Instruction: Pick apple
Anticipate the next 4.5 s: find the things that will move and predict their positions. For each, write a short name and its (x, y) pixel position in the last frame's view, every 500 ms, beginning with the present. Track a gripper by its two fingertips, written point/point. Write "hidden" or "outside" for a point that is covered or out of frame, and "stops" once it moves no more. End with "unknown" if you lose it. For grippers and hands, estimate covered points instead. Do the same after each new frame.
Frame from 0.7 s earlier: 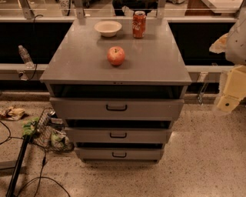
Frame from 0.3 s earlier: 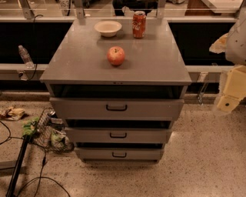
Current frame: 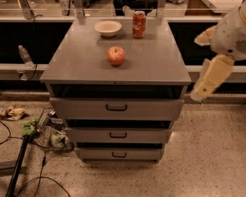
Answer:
red apple: (116, 56) (116, 56) (116, 56) (116, 56) (116, 56) (116, 56) (116, 56) (117, 54) (118, 49) (124, 40)
robot gripper: (194, 97)/(196, 41) (156, 67)/(168, 24) (130, 57)/(145, 21) (113, 57)/(129, 25) (105, 59)/(121, 30) (101, 61)/(117, 34) (103, 64)/(116, 41) (106, 64)/(118, 45) (109, 58)/(119, 42) (115, 48)/(124, 33)

